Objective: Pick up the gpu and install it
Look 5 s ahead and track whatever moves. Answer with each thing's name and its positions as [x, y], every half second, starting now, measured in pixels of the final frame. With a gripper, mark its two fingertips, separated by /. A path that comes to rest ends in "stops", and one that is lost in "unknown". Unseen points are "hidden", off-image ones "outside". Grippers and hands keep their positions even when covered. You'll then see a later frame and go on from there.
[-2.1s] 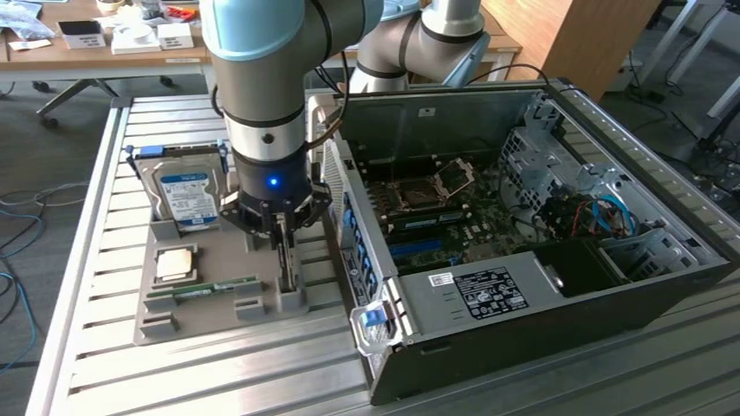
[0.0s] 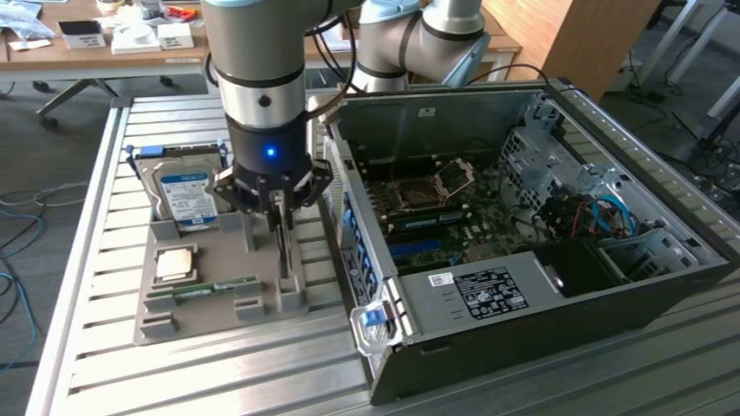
graphics card: [282, 233] [281, 226] [280, 218] [280, 209] [279, 202] [279, 194] [278, 189] [277, 187] stops
gripper: [288, 224]/[275, 226] [288, 217]/[274, 219] [287, 209]/[273, 211] [287, 201]/[272, 202] [286, 194]/[271, 196] [285, 188]/[271, 190] [285, 183]/[270, 185] stops

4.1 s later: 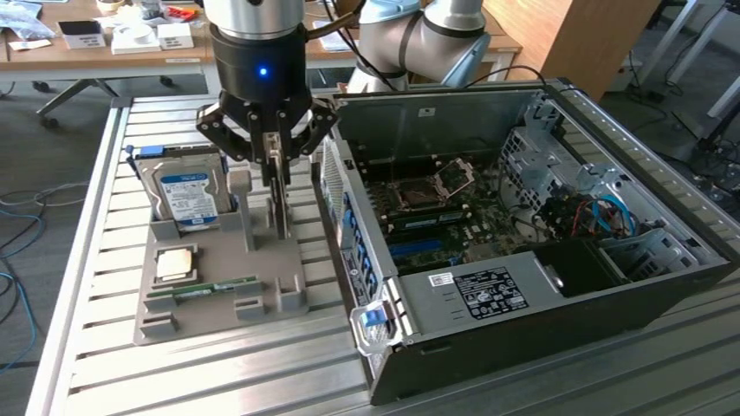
graphics card: [277, 186] [277, 184] [277, 182] [277, 180] [277, 177] [277, 172] [277, 167] [276, 162] [275, 155] [274, 149] [274, 147]
gripper: [285, 180]/[270, 182] [285, 178]/[270, 180] [285, 177]/[269, 179] [285, 176]/[269, 178] [284, 172]/[269, 174] [284, 169]/[268, 170] [284, 164]/[268, 166] [283, 157]/[267, 158] [282, 149]/[266, 151] [282, 142]/[265, 144] [282, 139]/[265, 140]

